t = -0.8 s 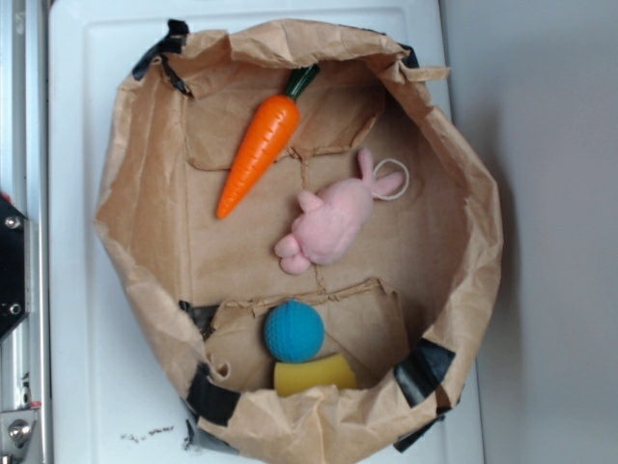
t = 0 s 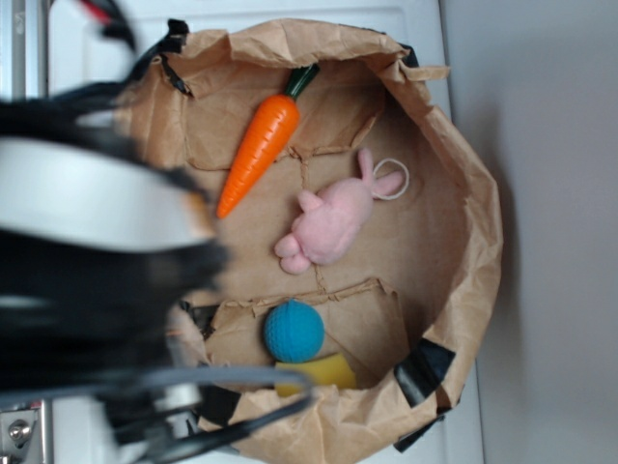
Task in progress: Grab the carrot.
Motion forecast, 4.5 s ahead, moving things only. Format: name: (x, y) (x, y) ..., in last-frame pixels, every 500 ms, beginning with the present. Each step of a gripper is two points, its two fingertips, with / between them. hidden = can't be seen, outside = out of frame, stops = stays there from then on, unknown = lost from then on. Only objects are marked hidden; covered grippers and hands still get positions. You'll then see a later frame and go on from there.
orange toy carrot: (264, 144) (264, 144) (264, 144) (264, 144) (264, 144) (264, 144) (264, 144) (275, 148) (294, 156) (284, 168)
pink plush bunny: (333, 217) hidden hidden (331, 214) (318, 201) (313, 196) (317, 198) (323, 200) (325, 201) (330, 203)
robot's right gripper: (115, 219)/(152, 369) (282, 176)/(334, 294) (305, 177)/(349, 272) (302, 156)/(343, 239) (266, 143)/(305, 223) (197, 120)/(250, 203) (217, 139)/(272, 207) (259, 159)/(309, 220) (271, 177)/(303, 216) (250, 189)/(283, 233)

